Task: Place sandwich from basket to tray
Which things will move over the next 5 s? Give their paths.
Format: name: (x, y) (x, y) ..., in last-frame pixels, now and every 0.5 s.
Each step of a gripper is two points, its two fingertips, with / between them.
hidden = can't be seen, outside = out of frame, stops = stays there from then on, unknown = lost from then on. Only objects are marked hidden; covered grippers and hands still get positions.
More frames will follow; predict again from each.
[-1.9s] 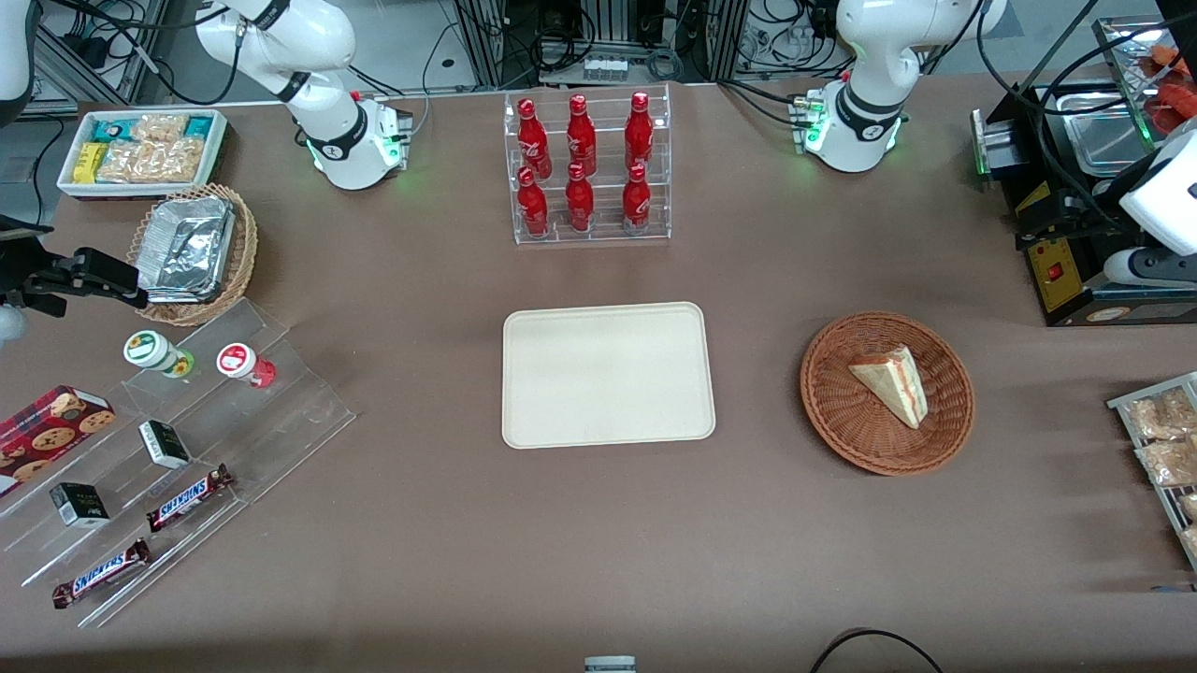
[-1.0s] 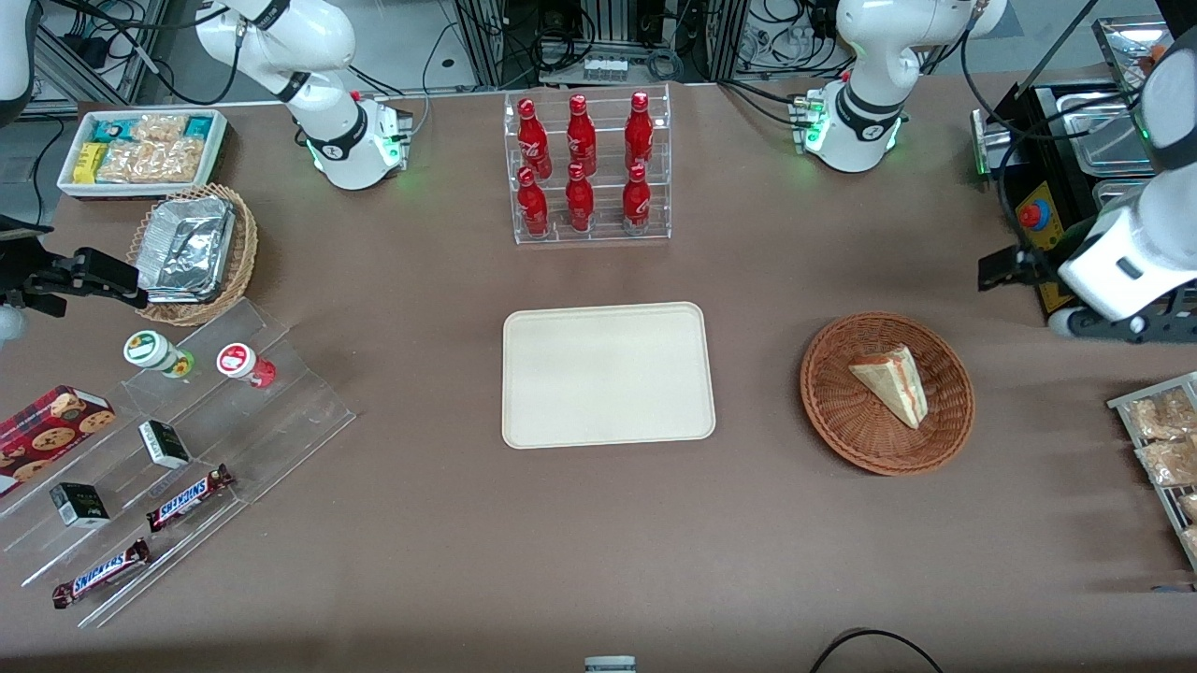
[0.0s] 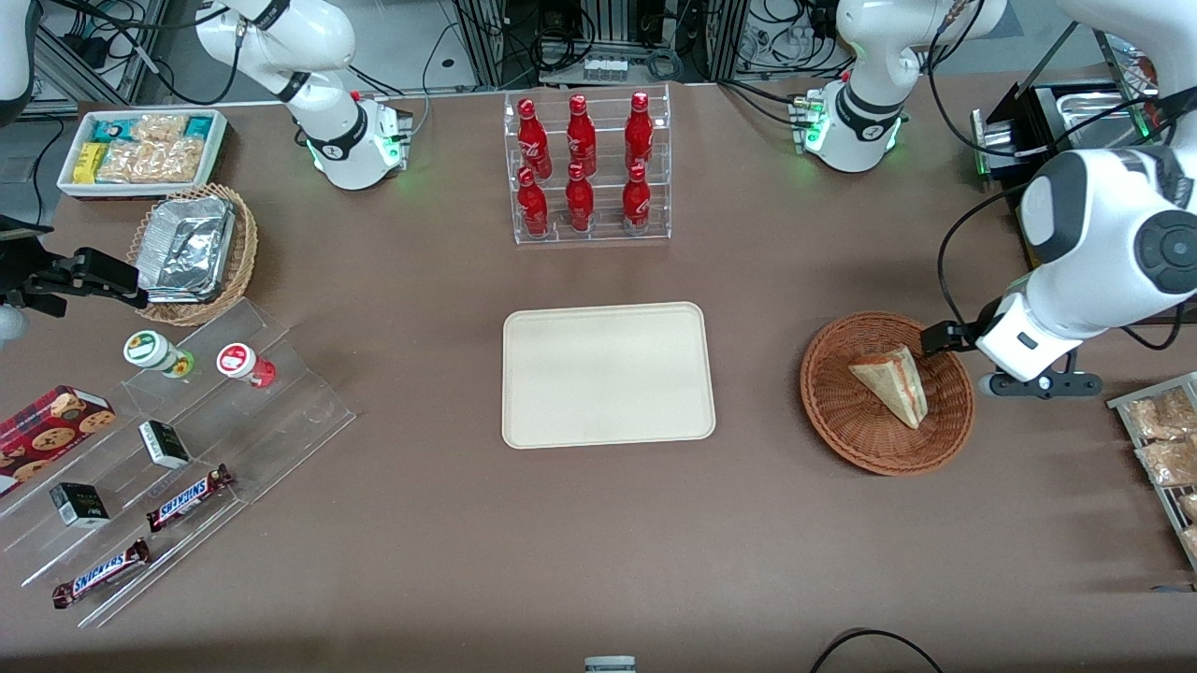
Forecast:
triangular sandwich: (894, 383) (894, 383) (894, 383) (894, 383) (894, 383) (894, 383) (894, 383) (901, 376) (880, 375) (805, 377) (710, 379)
gripper: (929, 351)/(990, 350) (906, 365)/(960, 354) (882, 374)/(926, 348) (881, 382)/(921, 353) (878, 385)/(916, 356) (873, 385)/(908, 357) (882, 378)/(896, 367) (894, 365)/(902, 359) (878, 357)/(887, 352) (798, 356)/(807, 352) (704, 351)/(714, 349)

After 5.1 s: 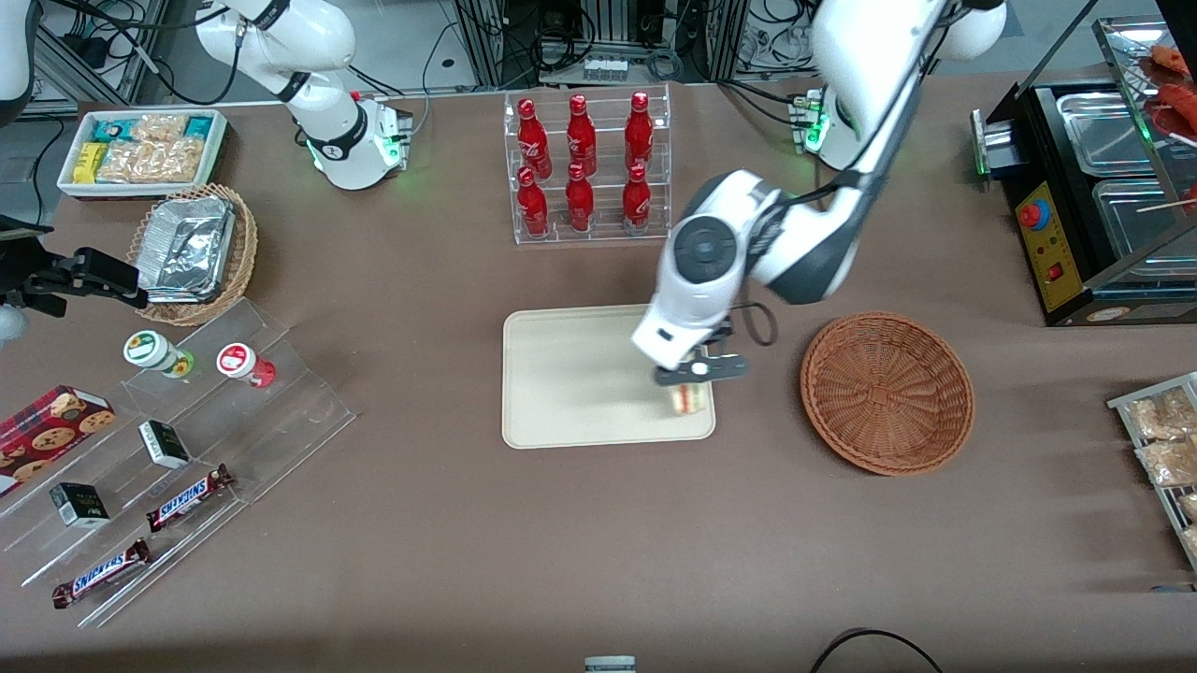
triangular sandwich: (686, 380) (640, 374) (610, 373) (598, 374) stops
gripper: (680, 350)/(690, 348) (630, 346)/(639, 346) (606, 348)/(615, 348) (596, 352)/(605, 353) (593, 350)/(602, 350) (593, 351)/(602, 351) (592, 352)/(604, 352) (573, 353)/(618, 352) (561, 344)/(615, 343) (585, 325)/(645, 321) (653, 339)/(717, 327)

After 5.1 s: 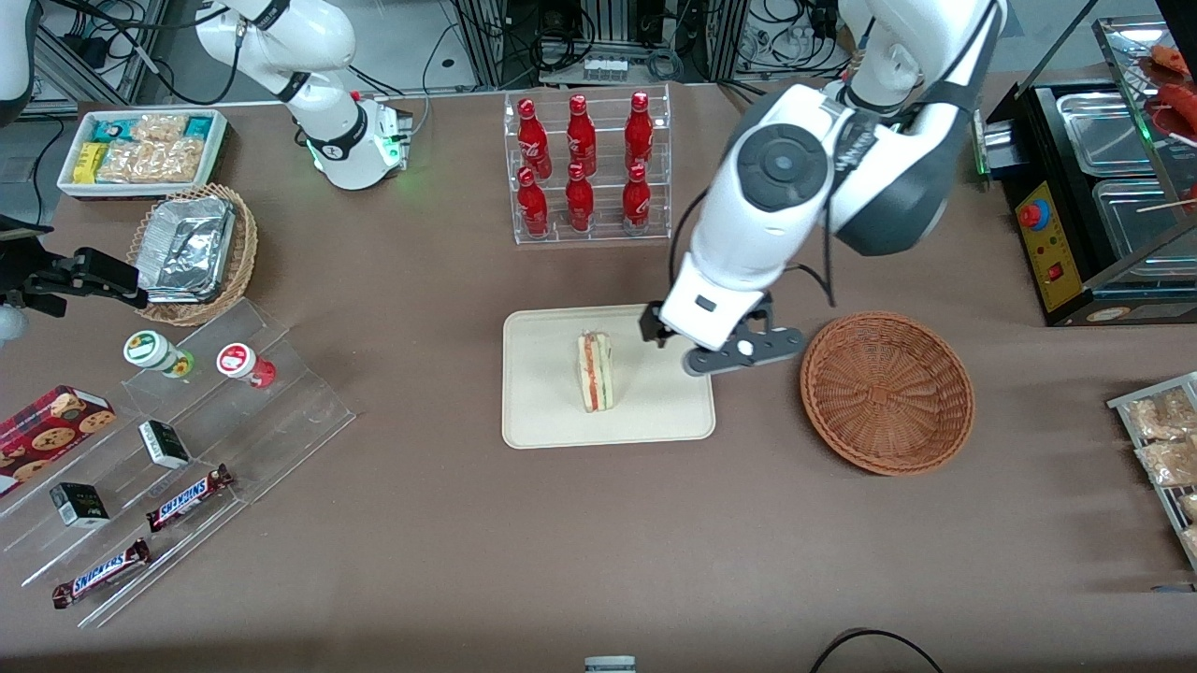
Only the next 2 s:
gripper: (660, 342)/(724, 328) (742, 358)/(808, 345) (830, 348)/(898, 338) (905, 296)/(976, 296) (980, 226)/(1055, 231)

